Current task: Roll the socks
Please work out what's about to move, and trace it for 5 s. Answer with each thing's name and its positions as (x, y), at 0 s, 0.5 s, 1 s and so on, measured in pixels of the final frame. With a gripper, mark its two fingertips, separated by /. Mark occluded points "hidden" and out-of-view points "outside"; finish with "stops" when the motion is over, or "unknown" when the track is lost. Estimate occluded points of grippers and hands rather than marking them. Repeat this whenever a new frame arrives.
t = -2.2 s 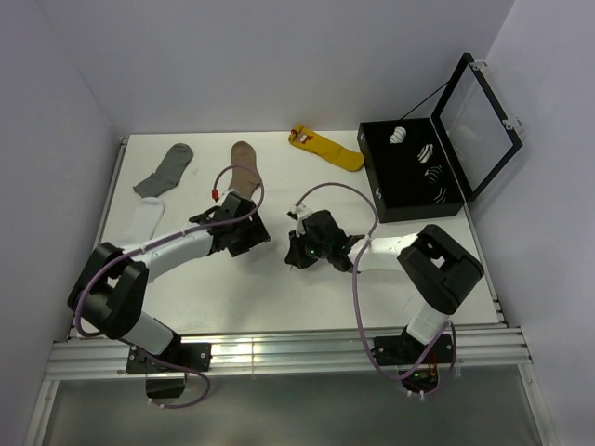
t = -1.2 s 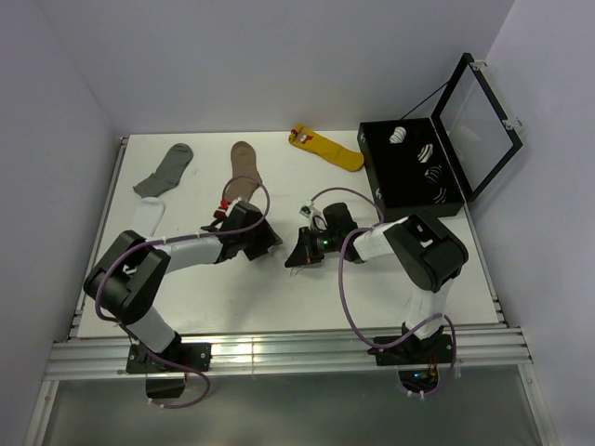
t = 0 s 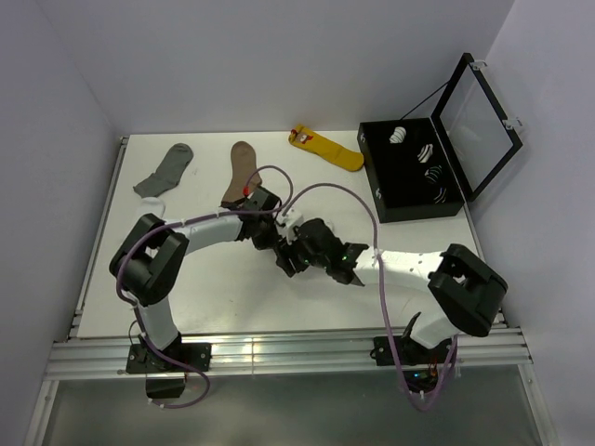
robot's left gripper: (278, 246)/(278, 246) (278, 246)/(278, 246) (278, 247)/(278, 247) (268, 249)/(276, 246) (254, 248)/(272, 237) (261, 251)/(278, 240) (269, 246)/(284, 237) (277, 243)/(288, 236) (285, 240)/(285, 240) (283, 242)/(283, 242) (276, 249)/(276, 249)
robot's right gripper: (278, 261)/(290, 249) (279, 275)/(290, 260) (282, 267)/(285, 261) (286, 263)/(286, 263) (292, 254)/(292, 254) (293, 256)/(293, 256) (300, 256)/(300, 256) (302, 254)/(302, 254) (303, 253)/(306, 253) (292, 252)/(304, 245) (280, 269)/(291, 256)

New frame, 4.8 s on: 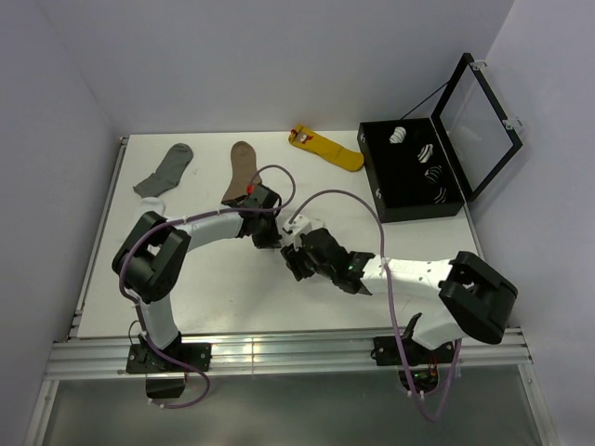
robot's left gripper: (278, 247)/(278, 247) (275, 251)/(275, 251) (274, 251)/(275, 251) (256, 255)/(274, 248) (257, 251)/(274, 241) (260, 253)/(276, 243) (266, 251)/(273, 246) (271, 248)/(271, 248) (274, 247)/(274, 247) (274, 247)/(274, 247) (263, 251)/(273, 246)
robot's right gripper: (287, 264)/(299, 253) (277, 271)/(287, 258) (283, 269)/(283, 269) (282, 264)/(282, 264) (284, 263)/(284, 263) (286, 262)/(286, 262) (284, 258)/(284, 258) (285, 247)/(294, 243) (277, 261)/(288, 250) (282, 266)/(291, 256) (283, 261)/(283, 261)

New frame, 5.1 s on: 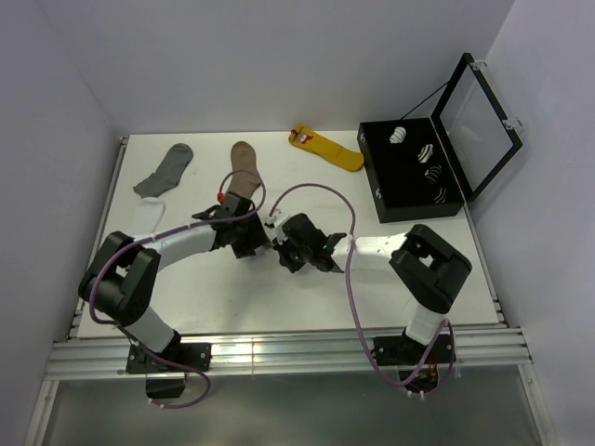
white sock: (288, 238) (282, 241) (279, 242) (278, 242) stops
robot's left gripper: (256, 253)/(271, 245) (248, 258)/(264, 249) (246, 261)/(260, 250) (244, 262)/(257, 251) (241, 259)/(253, 248) (246, 258)/(256, 249) (253, 252)/(264, 241) (249, 260)/(259, 246) (253, 254)/(261, 242) (254, 250)/(261, 238) (252, 247)/(257, 237)
robot's right gripper: (282, 262)/(282, 262) (275, 267)/(275, 267) (273, 268)/(273, 268) (274, 266)/(274, 266) (273, 264)/(273, 264) (273, 263)/(273, 263) (271, 263)/(271, 263) (269, 258)/(269, 258) stops

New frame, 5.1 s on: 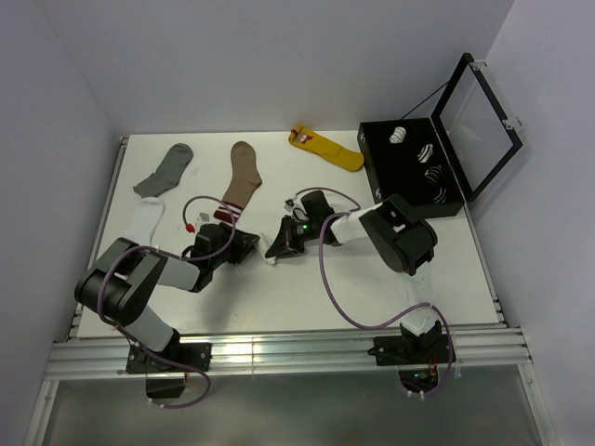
robot's left gripper: (253, 246)/(257, 237) (257, 240)/(257, 240) (249, 236)/(249, 236) (250, 237)/(250, 237) (250, 237)/(250, 237) (250, 237)/(250, 237) (236, 249)/(252, 238) (234, 256)/(247, 241) (245, 251)/(257, 237) (252, 247)/(260, 237) (260, 239)/(260, 239)
robot's right gripper: (268, 256)/(268, 256) (268, 253)/(271, 254) (274, 250)/(285, 246) (257, 250)/(270, 240) (252, 254)/(263, 245) (257, 251)/(259, 249) (262, 248)/(262, 248) (268, 250)/(268, 250) (271, 249)/(271, 249) (274, 249)/(274, 249) (275, 248)/(278, 249)

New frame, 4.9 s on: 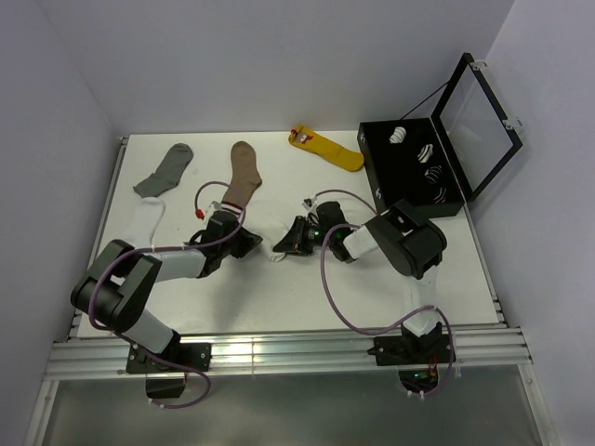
robot's left gripper: (259, 240)/(259, 239) (257, 236)/(257, 236) (257, 236)/(257, 236) (258, 236)/(258, 236) (258, 236)/(258, 236) (240, 246)/(250, 236) (240, 257)/(250, 245) (242, 255)/(251, 243) (249, 245)/(249, 244) (249, 241)/(249, 241) (245, 245)/(245, 245)
robot's right gripper: (275, 249)/(276, 249) (277, 244)/(289, 242) (263, 256)/(277, 246) (257, 251)/(269, 241) (265, 245)/(265, 245) (266, 246)/(266, 246) (261, 254)/(261, 254) (259, 255)/(259, 255) (259, 253)/(261, 254) (264, 247)/(276, 240) (253, 258)/(265, 246)

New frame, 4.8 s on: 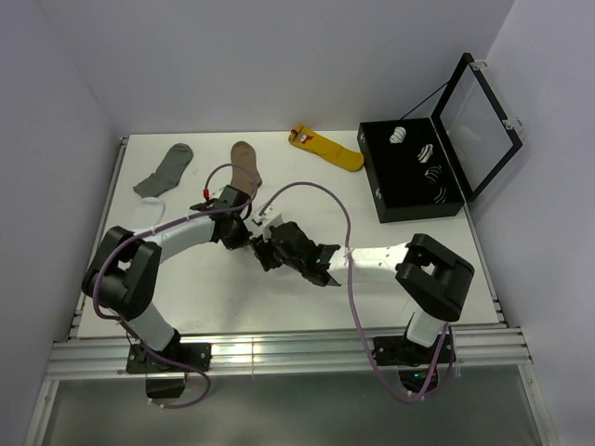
robot's left gripper: (245, 244)/(245, 244) (245, 245)/(245, 245) (243, 245)/(245, 244) (232, 250)/(246, 236) (241, 248)/(253, 235) (247, 246)/(259, 234) (246, 246)/(258, 234) (244, 245)/(258, 232) (250, 238)/(261, 229) (256, 235)/(256, 235) (259, 235)/(259, 235)
robot's right gripper: (255, 253)/(268, 242) (246, 262)/(258, 250) (255, 255)/(255, 255) (266, 251)/(266, 251) (271, 249)/(271, 249) (272, 248)/(272, 248) (271, 249)/(271, 249) (271, 249)/(271, 249) (271, 249)/(271, 249) (271, 248)/(271, 248) (277, 237)/(290, 233)

